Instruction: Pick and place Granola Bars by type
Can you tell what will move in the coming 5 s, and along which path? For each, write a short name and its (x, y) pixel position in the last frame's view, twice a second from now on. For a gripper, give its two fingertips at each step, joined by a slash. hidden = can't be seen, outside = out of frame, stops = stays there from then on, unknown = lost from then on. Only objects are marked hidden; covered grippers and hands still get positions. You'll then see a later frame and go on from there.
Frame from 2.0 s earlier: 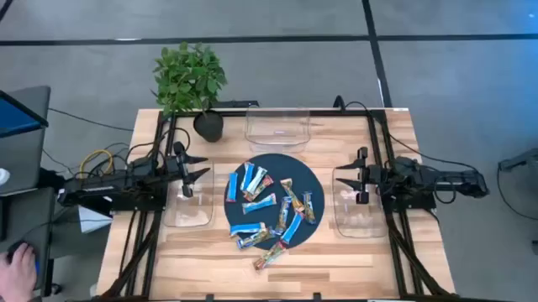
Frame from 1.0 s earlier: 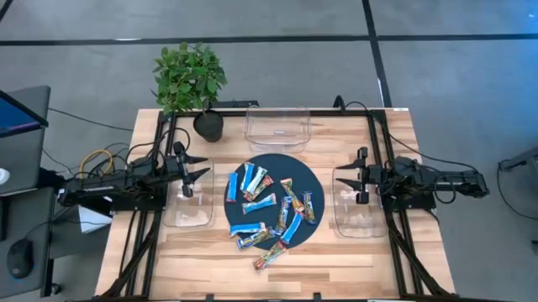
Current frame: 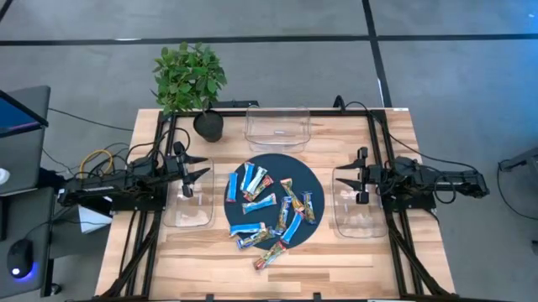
robot's right gripper: (336, 178)/(336, 169) (336, 178)/(336, 169) (337, 177)/(336, 168) (339, 167)/(339, 158) (338, 174)/(337, 163) (292, 178)/(293, 169) (286, 177)/(290, 170) (285, 185)/(290, 179) (283, 193)/(289, 187) stops

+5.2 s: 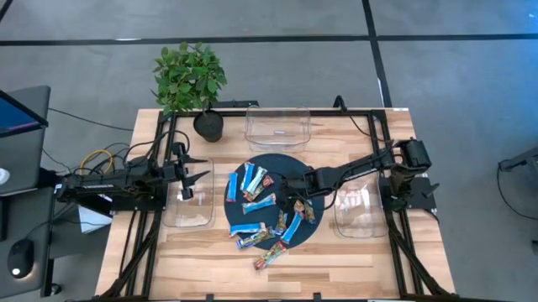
robot's right gripper: (285, 192)/(291, 186) (286, 193)/(291, 187) (285, 193)/(292, 186) (286, 197)/(292, 190) (284, 195)/(287, 191) (281, 193)/(281, 193) (280, 199)/(286, 189) (285, 199)/(290, 191) (287, 195)/(288, 194) (281, 194)/(282, 193) (293, 190)/(293, 189)

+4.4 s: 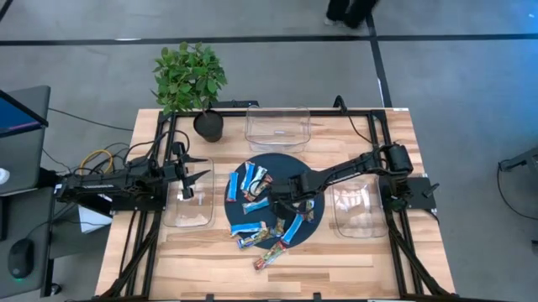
tan-wrapped granola bar: (293, 196) hidden hidden hidden hidden (333, 198) (344, 197) stops
robot's left gripper: (208, 161)/(210, 170) (208, 161)/(210, 170) (208, 161)/(210, 170) (208, 161)/(210, 170) (208, 160)/(210, 169) (208, 160)/(210, 169) (208, 160)/(210, 169) (208, 160)/(210, 169) (206, 170)/(206, 180) (212, 183)/(209, 192) (239, 188)/(236, 197)
robot's right gripper: (283, 195)/(284, 194) (287, 190)/(288, 189) (316, 199)/(317, 198) (330, 214)/(331, 213) (329, 209)/(330, 208) (347, 196)/(349, 195) (357, 196)/(359, 195) (348, 192)/(357, 189) (323, 200)/(329, 192) (313, 202)/(319, 195) (312, 197)/(318, 191)

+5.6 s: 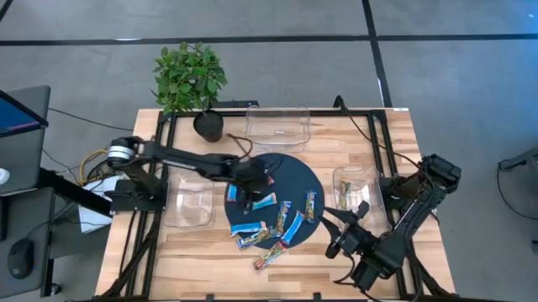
robot's left gripper: (266, 186)/(264, 194) (266, 178)/(265, 186) (263, 181)/(263, 188) (262, 183)/(262, 190) (263, 185)/(262, 192) (262, 185)/(261, 189) (261, 186)/(261, 188) (262, 183)/(262, 186) (261, 184)/(261, 186) (261, 185)/(261, 185) (261, 180)/(261, 180)
robot's right gripper: (319, 215)/(324, 208) (320, 217)/(324, 210) (319, 216)/(324, 210) (319, 216)/(324, 210) (319, 216)/(323, 209) (322, 222)/(326, 215) stops

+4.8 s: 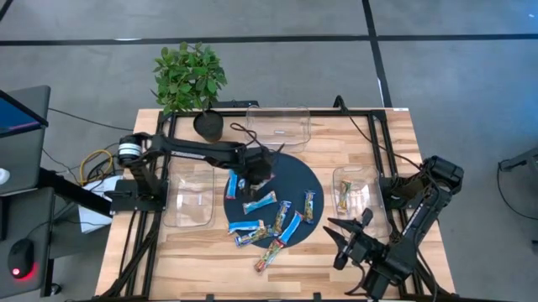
red-wrapped granola bar: (261, 183) (245, 177) hidden hidden hidden hidden hidden (196, 176) stops
robot's left gripper: (262, 181)/(262, 181) (244, 174)/(244, 174) (207, 172)/(207, 172) (195, 176)/(195, 177) (192, 174)/(194, 181) (216, 175)/(216, 183) (237, 196)/(234, 203) (243, 224)/(240, 231) (248, 232)/(245, 239) (254, 236)/(251, 243) (254, 233)/(251, 241)
robot's right gripper: (324, 225)/(328, 219) (322, 223)/(326, 216) (322, 222)/(326, 215) (322, 222)/(326, 215) (321, 222)/(325, 215) (312, 204)/(317, 198) stops

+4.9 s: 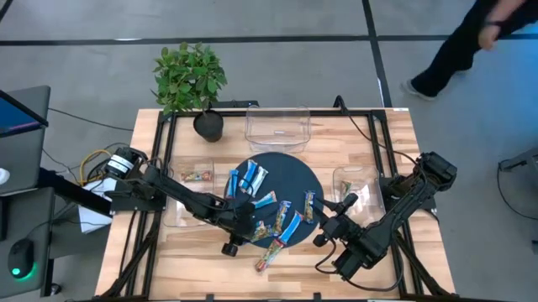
dark blue nut granola bar: (254, 236) (254, 236) (255, 236) (255, 237) (255, 237) (257, 237) (257, 232) (257, 216) (262, 170) (275, 133) (278, 130)
robot's left gripper: (254, 233)/(251, 241) (253, 232)/(250, 242) (251, 234)/(248, 242) (251, 237)/(250, 240) (252, 238)/(251, 239) (254, 238)/(253, 239) (257, 235)/(256, 236) (255, 203)/(254, 204) (256, 167)/(256, 168) (272, 131)/(272, 132) (275, 114)/(276, 115)

